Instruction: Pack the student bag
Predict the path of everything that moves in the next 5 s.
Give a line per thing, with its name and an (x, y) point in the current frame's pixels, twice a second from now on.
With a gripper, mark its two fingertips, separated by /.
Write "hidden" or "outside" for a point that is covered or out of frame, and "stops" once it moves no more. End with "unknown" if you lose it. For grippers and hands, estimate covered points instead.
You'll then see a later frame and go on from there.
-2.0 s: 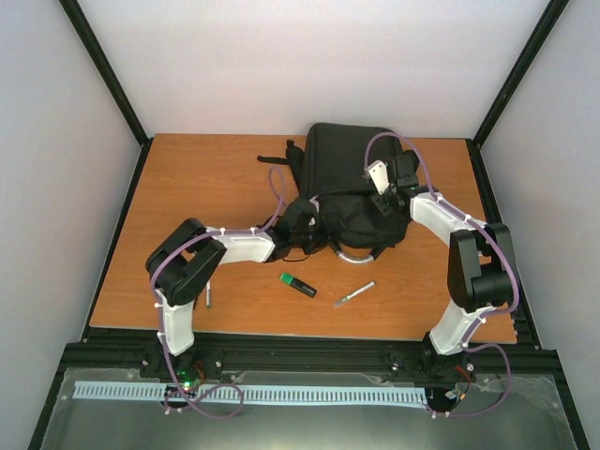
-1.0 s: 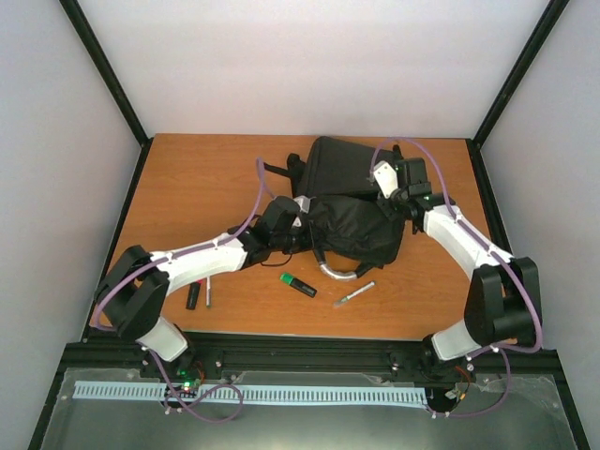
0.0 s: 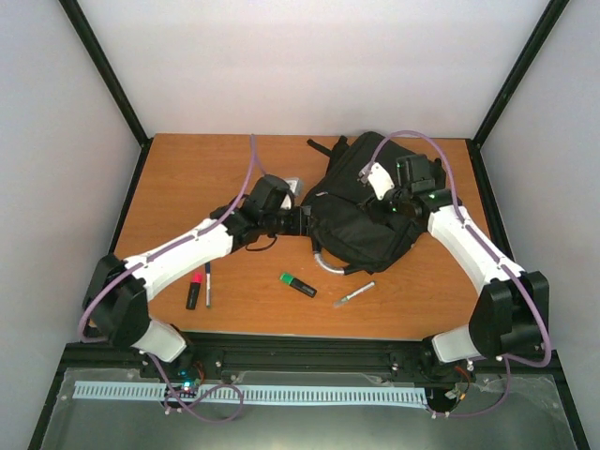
white pen with green band: (355, 294) (355, 294) (355, 294) (355, 294) (355, 294) (350, 291) (345, 290) hidden (335, 239) (338, 237) (342, 235)
robot's left gripper: (300, 221)/(319, 221) (295, 262)/(315, 272) (328, 278)/(341, 291) (346, 287)/(354, 297) (349, 287)/(357, 296) (345, 293)/(347, 297) (341, 294)/(343, 296) (343, 279)/(345, 281) (330, 254)/(332, 255) (337, 236)/(339, 237) (342, 240)/(344, 240)
robot's right gripper: (358, 207)/(371, 194) (361, 222)/(379, 208) (388, 206)/(410, 198) (394, 204)/(416, 197) (395, 204)/(417, 197) (395, 204)/(417, 197) (395, 204)/(416, 197) (393, 207)/(410, 199) (371, 221)/(386, 205) (374, 219)/(387, 202) (378, 205)/(380, 203)

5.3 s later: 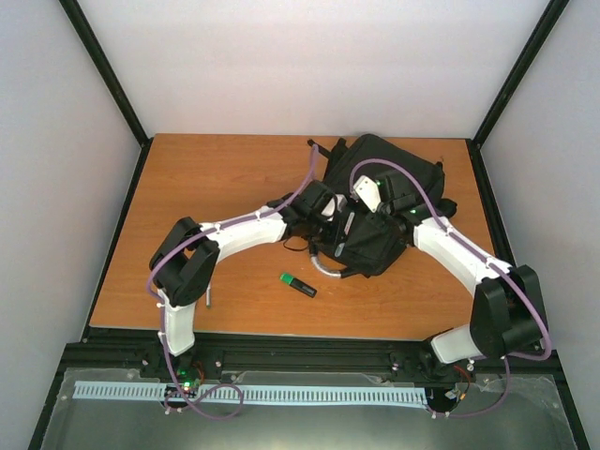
black backpack: (376, 204) (363, 217) (362, 219) (362, 218) (362, 218) (362, 218) (367, 216) stops
white pen with green band: (345, 233) (349, 221) (354, 216) (355, 215) (355, 215) hidden hidden hidden hidden hidden hidden
robot's left gripper: (342, 238)/(344, 239) (345, 222)/(347, 222) (354, 217)/(359, 216) (334, 219)/(346, 216) (335, 238)/(344, 237) (354, 222)/(356, 222) (375, 218)/(379, 216) (365, 217)/(377, 214) (325, 230)/(341, 230) (280, 273)/(296, 274) (279, 285)/(299, 287)
robot's right gripper: (376, 204)/(376, 203) (370, 211)/(370, 211) (372, 212)/(372, 211) (371, 214)/(371, 214) (371, 214)/(371, 214) (371, 215)/(371, 215) (376, 210)/(376, 210) (379, 209)/(379, 209) (372, 219)/(373, 219) (369, 224)/(370, 223) (369, 225)/(370, 224)

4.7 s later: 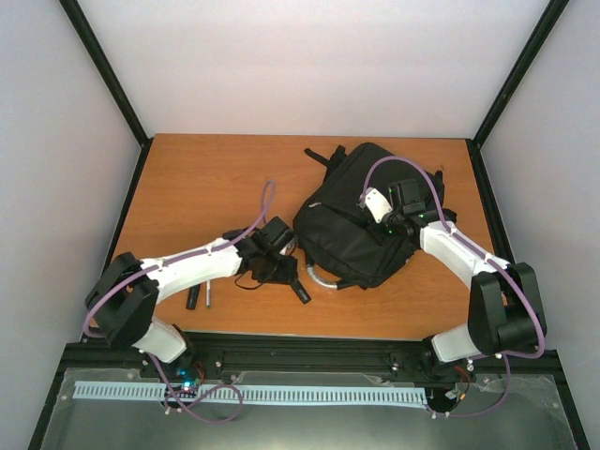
black highlighter with green cap: (297, 287) (297, 287) (292, 285) (288, 282) (288, 282) (288, 281) (291, 277) (309, 253) (354, 240) (368, 221) (371, 219)
robot's left gripper: (280, 278)/(297, 279) (284, 282)/(305, 285) (280, 284)/(301, 290) (279, 284)/(297, 293) (280, 282)/(295, 289) (281, 283)/(291, 288) (281, 283)/(288, 287) (297, 261)/(305, 264) (354, 243)/(361, 244) (366, 225)/(373, 225) (355, 223)/(368, 224)
robot's right gripper: (369, 224)/(370, 223) (369, 225)/(370, 224) (369, 225)/(370, 224) (369, 225)/(370, 224) (369, 225)/(370, 224) (369, 225)/(370, 224) (369, 225)/(370, 224) (372, 217)/(372, 217) (374, 209)/(374, 209) stops

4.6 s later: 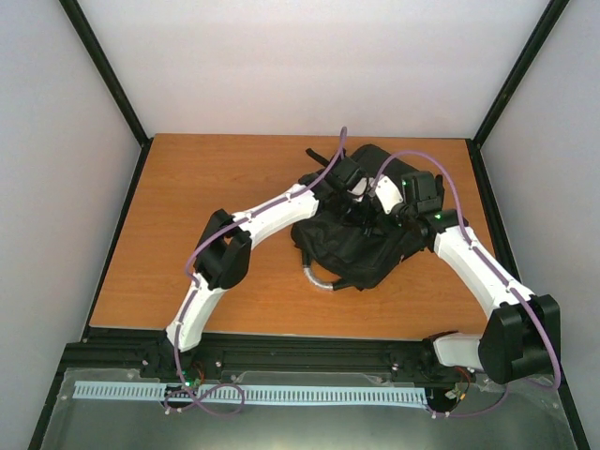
robot's left gripper: (366, 223)/(373, 223) (348, 222)/(362, 223) (353, 240)/(356, 240) (368, 228)/(370, 228) (361, 228)/(363, 228) (365, 229)/(365, 229) (383, 219)/(383, 219) (366, 223)/(366, 223) (299, 239)/(314, 239) (227, 271)/(254, 270) (200, 284)/(230, 277)
robot's right gripper: (376, 211)/(376, 210) (375, 212)/(375, 212) (375, 213)/(375, 212) (375, 213)/(375, 213) (375, 213)/(375, 212) (374, 213)/(374, 213) (378, 210)/(378, 210) (374, 216)/(375, 215) (367, 226)/(371, 222) (363, 226)/(373, 216) (362, 225)/(372, 215)

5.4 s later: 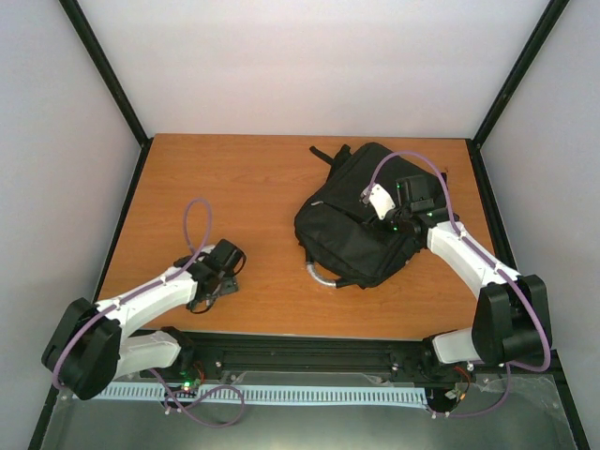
white pen with blue cap: (208, 285) (211, 283) (221, 281) (240, 282) (261, 291) (279, 305) (275, 304) (275, 304) (275, 304) (275, 304) (270, 302)
robot's left gripper: (203, 289)/(227, 282) (207, 289)/(228, 282) (215, 287)/(226, 283) (234, 283)/(236, 283) (272, 295)/(274, 295) (273, 307)/(282, 310) (253, 291)/(287, 303) (239, 272)/(275, 284) (262, 306)/(276, 312) (264, 316)/(272, 319) (264, 315)/(266, 316)

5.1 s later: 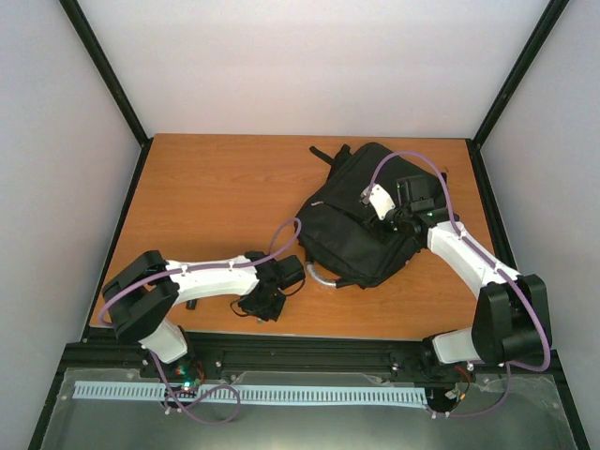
white pen with blue cap: (269, 301) hidden (341, 239) (356, 237) (369, 230) (371, 230) (373, 231) (373, 232) hidden hidden hidden
robot's left gripper: (262, 314)/(265, 315) (292, 279)/(294, 280) (338, 256)/(339, 257) (352, 259)/(354, 259) (365, 244)/(366, 245) (361, 241)/(372, 243) (343, 248)/(353, 250) (352, 254)/(358, 255) (370, 239)/(372, 239) (379, 228)/(380, 228) (381, 230)/(386, 230)
robot's right gripper: (363, 225)/(371, 216) (363, 225)/(372, 217) (368, 224)/(375, 217) (376, 212)/(376, 211) stops

